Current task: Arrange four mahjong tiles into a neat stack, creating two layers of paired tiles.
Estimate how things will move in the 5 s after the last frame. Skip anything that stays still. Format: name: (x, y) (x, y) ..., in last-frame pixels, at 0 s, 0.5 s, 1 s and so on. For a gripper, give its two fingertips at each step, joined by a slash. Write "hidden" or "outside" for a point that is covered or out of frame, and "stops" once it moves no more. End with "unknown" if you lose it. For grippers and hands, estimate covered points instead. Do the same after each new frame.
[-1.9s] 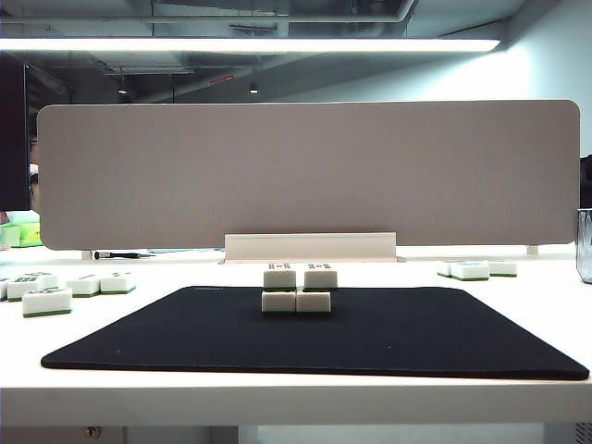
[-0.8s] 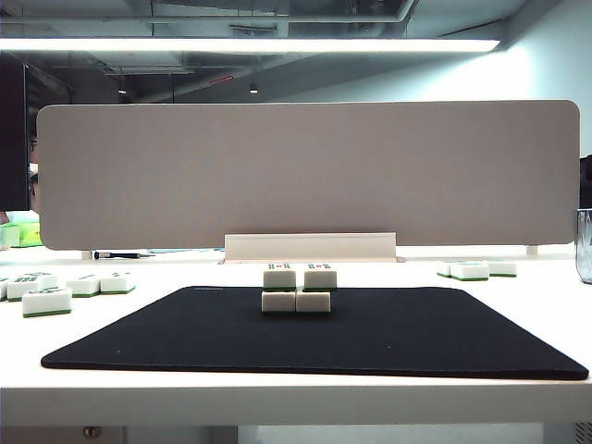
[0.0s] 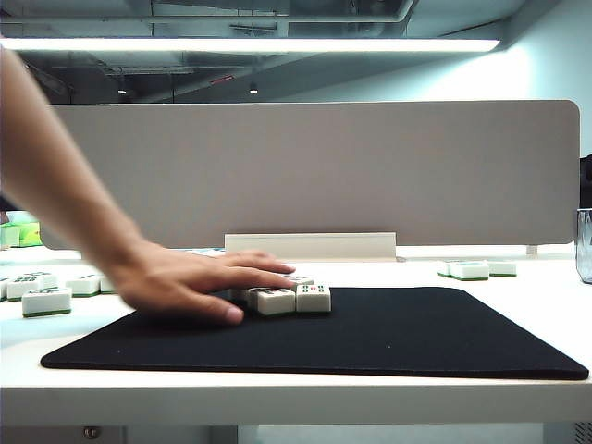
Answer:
white and green mahjong tile: (272, 302) (234, 308) (220, 311) stops

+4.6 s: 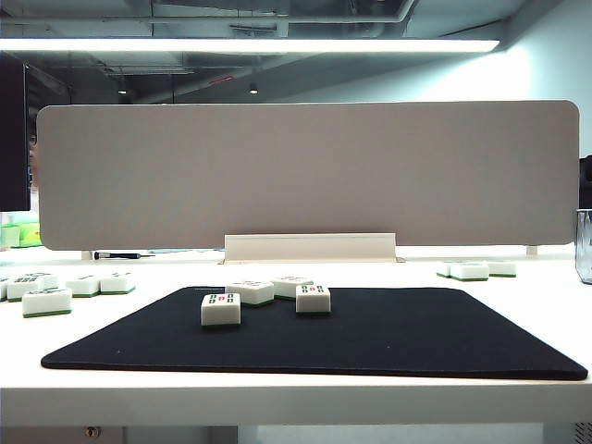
robot's left gripper: outside outside outside outside outside outside (27, 36)/(27, 36) (147, 71)/(147, 71) (202, 109)/(202, 109) (214, 148)/(223, 146) (195, 232)/(204, 231)

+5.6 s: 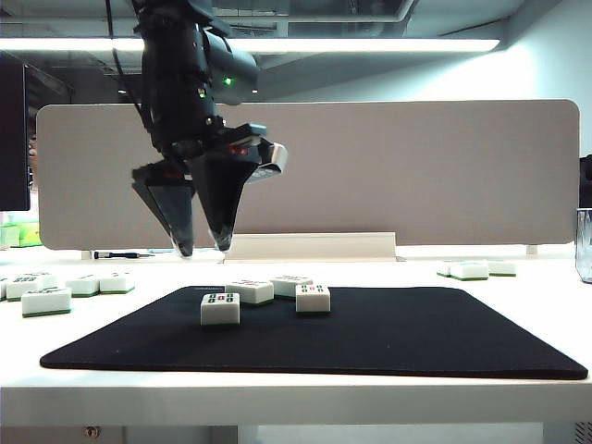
white and green mahjong tile: (250, 293) (250, 293) (250, 293) (249, 293) (248, 293) (248, 293) (248, 293) (248, 293) (248, 293) (247, 290) (273, 260)
white and green mahjong tile: (220, 311) (220, 311) (222, 311) (239, 310) (287, 300) stops
robot's left gripper: (191, 253)/(224, 246) (214, 280)/(224, 282) (230, 311)/(229, 316) (254, 310)/(254, 316) (296, 289)/(297, 302) (297, 287)/(298, 304) (254, 233)/(284, 236) (245, 266)/(281, 266) (241, 276)/(276, 277) (239, 283)/(263, 285) (251, 236)/(272, 238)

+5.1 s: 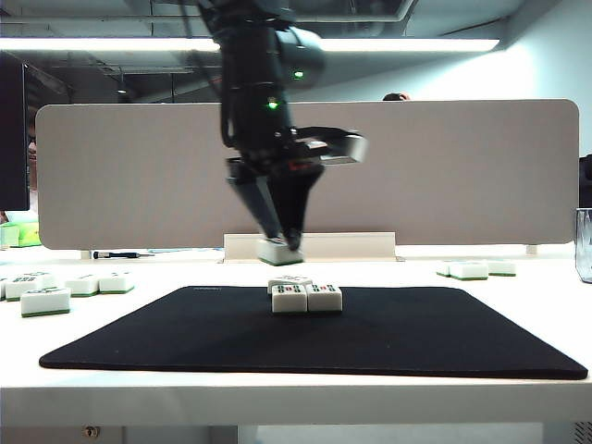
white and green mahjong tile: (280, 252) (326, 259) (326, 274) (321, 277) stops
white and green mahjong tile: (290, 288) (290, 288) (290, 288) (290, 288) (290, 288) (290, 288) (290, 288) (289, 288) (283, 288) (280, 243) (262, 223)
robot's left gripper: (277, 239)/(293, 242) (331, 235)/(338, 242) (330, 259)/(335, 267) (326, 263)/(330, 270) (330, 240)/(342, 249) (288, 226)/(323, 225) (278, 267)/(313, 270) (275, 274)/(310, 276) (280, 280)/(303, 282) (265, 215)/(283, 216) (259, 221)/(266, 218)

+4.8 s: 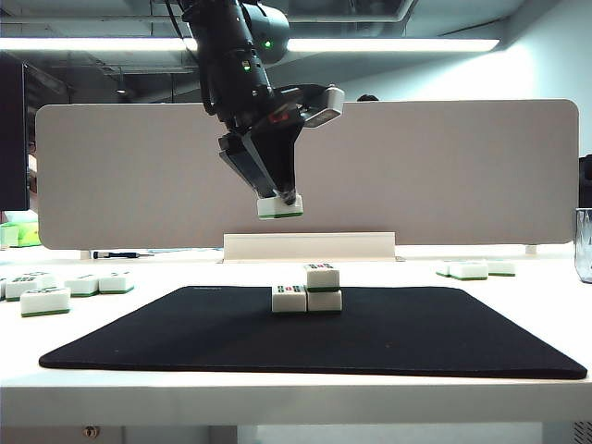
white and green mahjong tile: (279, 206) (262, 246) (281, 271) (288, 278) stops
robot's left gripper: (278, 202)/(291, 199) (278, 231)/(282, 231) (287, 258)/(290, 261) (291, 269)/(294, 272) (289, 270)/(296, 273) (284, 263)/(293, 264) (236, 250)/(252, 258) (242, 258)/(260, 265) (231, 255)/(249, 262) (189, 117)/(195, 116) outside

